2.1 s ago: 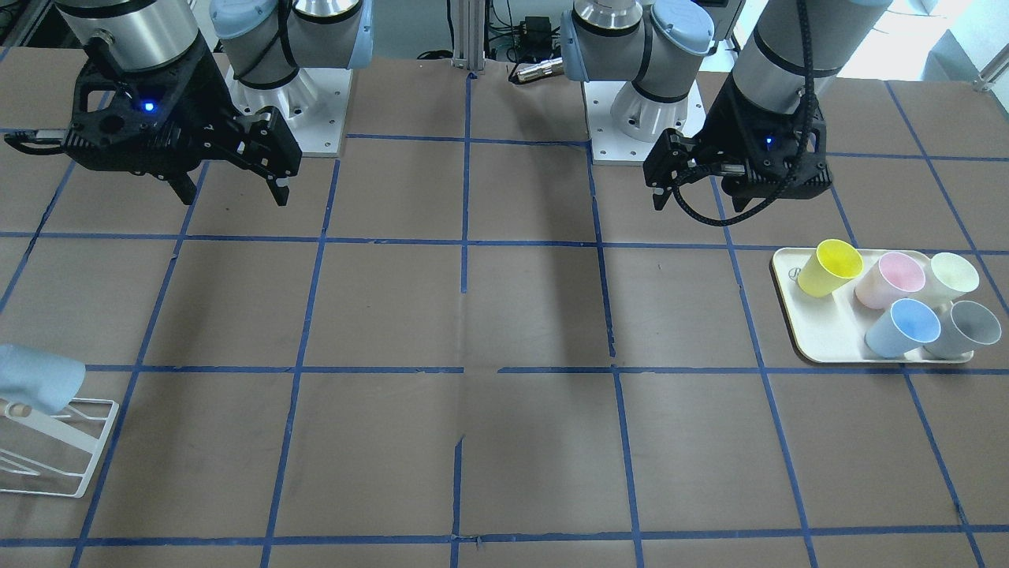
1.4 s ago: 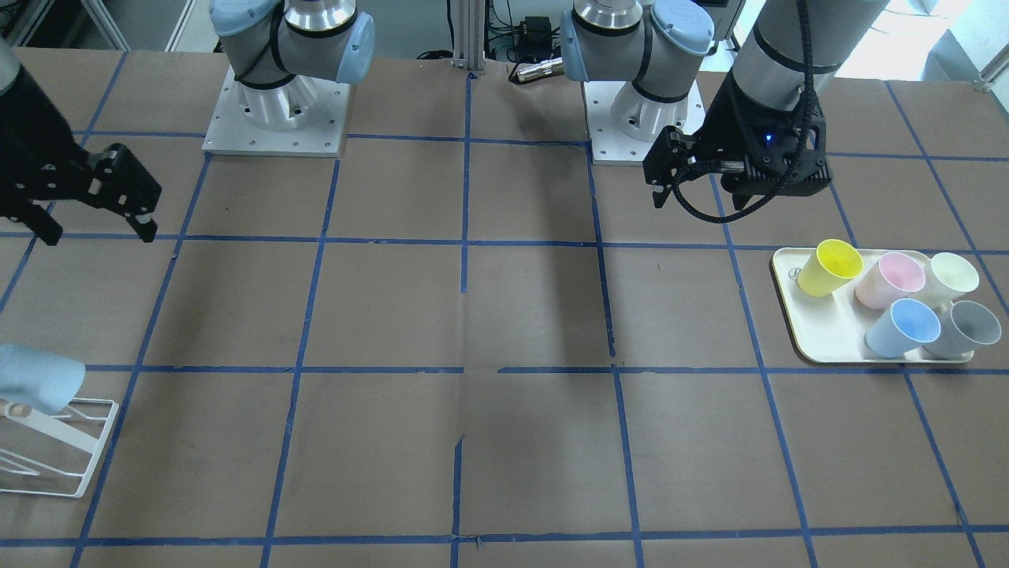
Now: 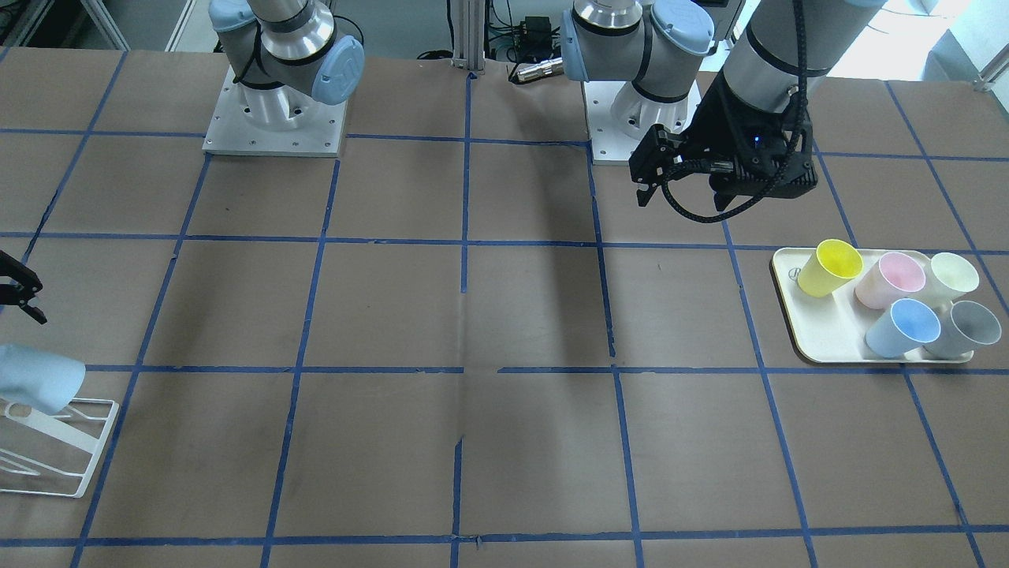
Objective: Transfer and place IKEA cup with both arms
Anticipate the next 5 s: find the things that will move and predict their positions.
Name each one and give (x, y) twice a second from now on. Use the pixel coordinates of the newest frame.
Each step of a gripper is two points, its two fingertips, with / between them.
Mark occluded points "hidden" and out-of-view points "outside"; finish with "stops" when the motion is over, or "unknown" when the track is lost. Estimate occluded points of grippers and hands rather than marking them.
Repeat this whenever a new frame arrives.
light blue cup: (35, 377) (35, 377) (35, 377) (35, 377) (35, 377) (34, 377) (31, 377) (16, 373) (4, 333) (52, 288) (135, 247)
robot's left gripper: (713, 206)/(643, 202) (670, 215)/(605, 202) (612, 224)/(555, 204) (549, 217)/(504, 190) (512, 211)/(475, 181) (486, 209)/(460, 177) (474, 211)/(457, 182) (471, 210)/(457, 181) (459, 196)/(451, 162) (445, 187)/(436, 144) (433, 177)/(427, 129)
robot's right gripper: (40, 321)/outside (45, 335)/outside (49, 344)/outside (52, 346)/outside (54, 348)/outside (52, 353)/outside (45, 356)/outside (30, 352)/outside outside outside (77, 212)/(26, 260)

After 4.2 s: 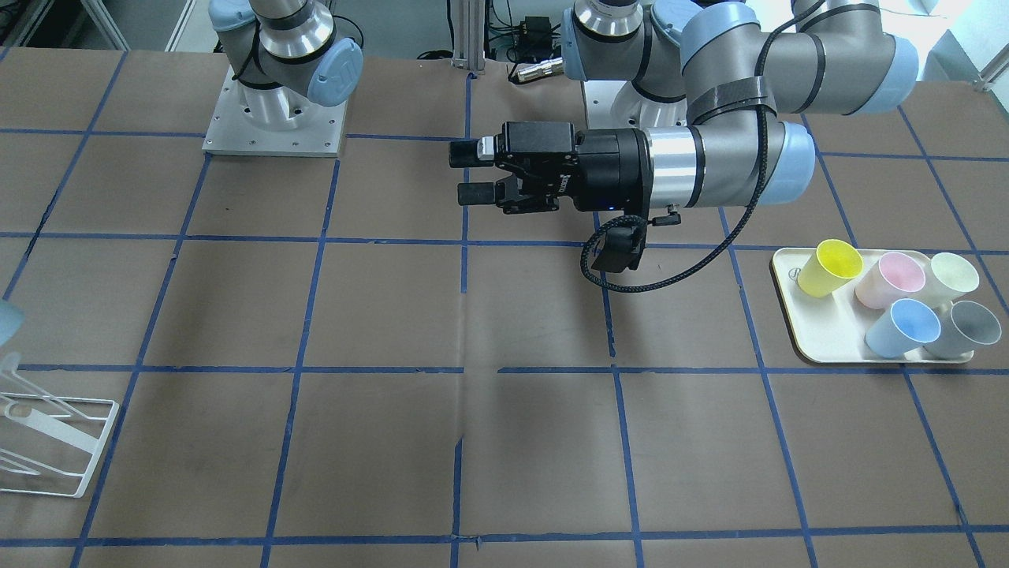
light blue cup: (0, 314) (83, 273) (166, 231) (248, 193) (327, 166) (387, 144) (391, 141) (395, 138) (401, 130) stops
robot's left gripper: (456, 193)/(448, 157) (438, 181)/(430, 134) (433, 176)/(427, 129) (430, 169)/(430, 118) (432, 173)/(433, 122) (426, 155)/(431, 99) (401, 133)/(403, 76) (383, 119)/(382, 69) (373, 100)/(372, 82) (374, 97)/(373, 75) (388, 105)/(387, 82)
robot's right gripper: outside (10, 238)/outside (123, 196)/(78, 249) (272, 151)/(245, 210) (358, 116)/(342, 176) (376, 109)/(363, 169) (379, 105)/(365, 164) (380, 100)/(366, 160) (379, 97)/(365, 158) (374, 71)/(352, 154) (373, 69)/(349, 152)

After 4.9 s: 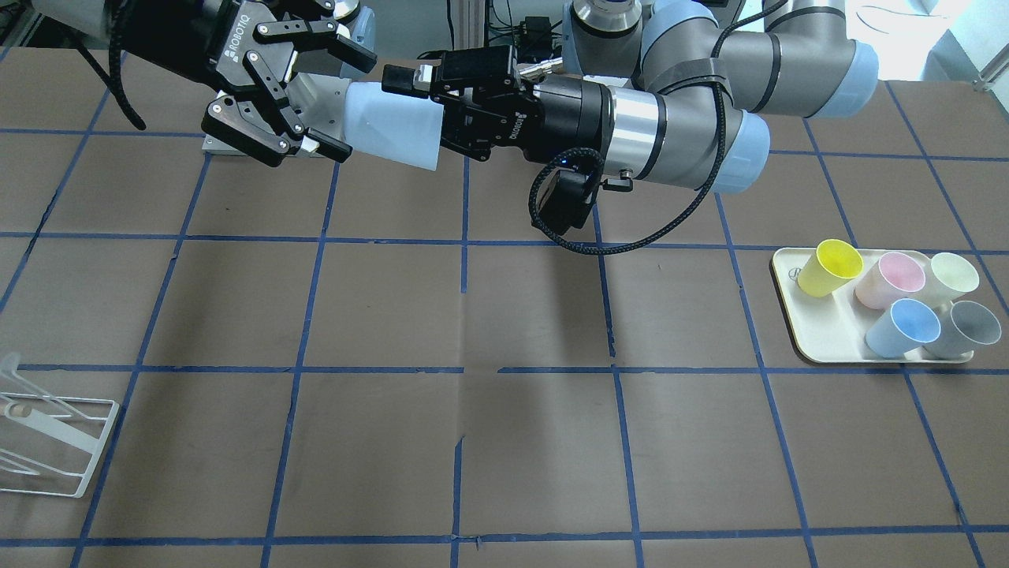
light blue cup: (393, 126) (430, 145) (470, 166) (545, 238) (629, 284) (727, 284) (825, 284) (846, 312) (848, 322) stops
robot's left gripper: (383, 102)/(382, 79) (408, 117)/(409, 98) (461, 151)/(461, 150) (539, 237)/(539, 237) (603, 304)/(602, 304) (691, 295)/(689, 295) (804, 276)/(802, 276) (832, 298)/(830, 297) (836, 315)/(835, 314) (835, 322)/(833, 321) (837, 323)/(827, 320)
robot's right gripper: (373, 69)/(350, 151) (358, 74)/(332, 155) (302, 114)/(268, 191) (239, 159)/(180, 225) (215, 199)/(130, 234) (252, 240)/(164, 246) (261, 259)/(173, 260) stops

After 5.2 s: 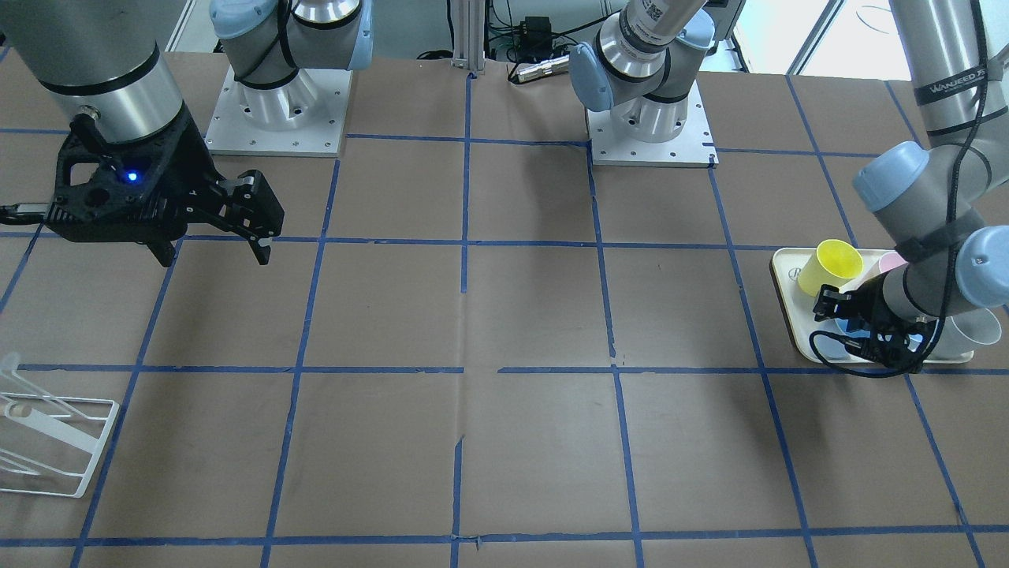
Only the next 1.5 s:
robot's left gripper: (843, 323)/(821, 316) (873, 319)/(816, 301) (861, 283)/(790, 270) (761, 228)/(685, 220)

